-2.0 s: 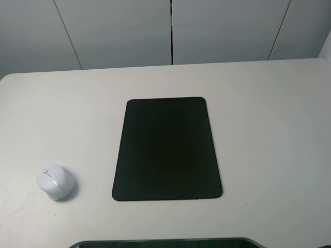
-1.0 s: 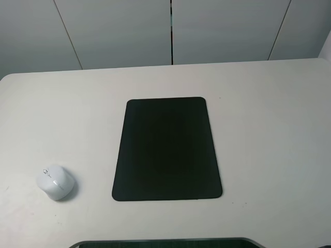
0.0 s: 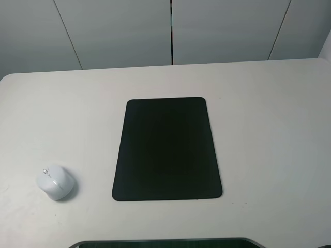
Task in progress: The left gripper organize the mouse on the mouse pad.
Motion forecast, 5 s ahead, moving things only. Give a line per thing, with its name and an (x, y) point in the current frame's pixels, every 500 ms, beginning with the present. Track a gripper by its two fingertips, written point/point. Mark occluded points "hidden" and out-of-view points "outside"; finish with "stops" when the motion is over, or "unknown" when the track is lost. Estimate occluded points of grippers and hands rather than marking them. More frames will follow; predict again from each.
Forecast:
left gripper: outside outside outside outside outside outside outside (0, 155)/(16, 122) (1, 177)/(31, 144) (3, 190)/(39, 156) (11, 202)/(49, 170)

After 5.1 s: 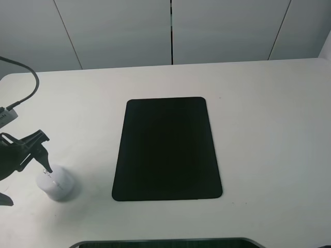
left gripper: (12, 204)/(51, 172) (21, 197)/(57, 166) (35, 192)/(70, 165) (32, 194)/(70, 168) (28, 195)/(67, 169) (30, 194)/(68, 168) (32, 194)/(69, 169) (34, 196)/(71, 171) (38, 195)/(73, 171) (40, 195)/(75, 171) (42, 196)/(76, 172)

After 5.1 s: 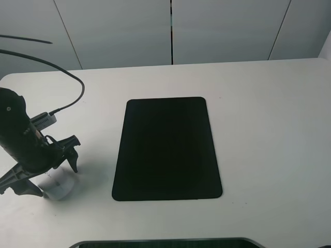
white computer mouse: (55, 182) (57, 182) (58, 181) (61, 170) (67, 141) (95, 115) (136, 103) (158, 111) (168, 126) (171, 131) (170, 131)
left gripper: (42, 196)/(77, 173) (46, 193)/(74, 174) (47, 192)/(74, 174) (49, 180)/(76, 164) (56, 149)/(84, 138) (84, 121)/(112, 113) (124, 107)/(151, 103) (145, 114)/(171, 112) (155, 129)/(181, 127) (158, 135)/(184, 133) (157, 135)/(184, 133)

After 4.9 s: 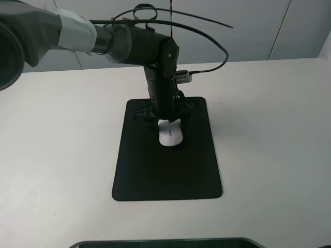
left gripper: (158, 135)/(184, 133) (156, 133)/(188, 131) (156, 123)/(190, 121) (152, 103)/(189, 103) (146, 78)/(183, 82) (137, 55)/(175, 61) (66, 76)/(108, 83) (0, 98)/(16, 103) outside outside outside

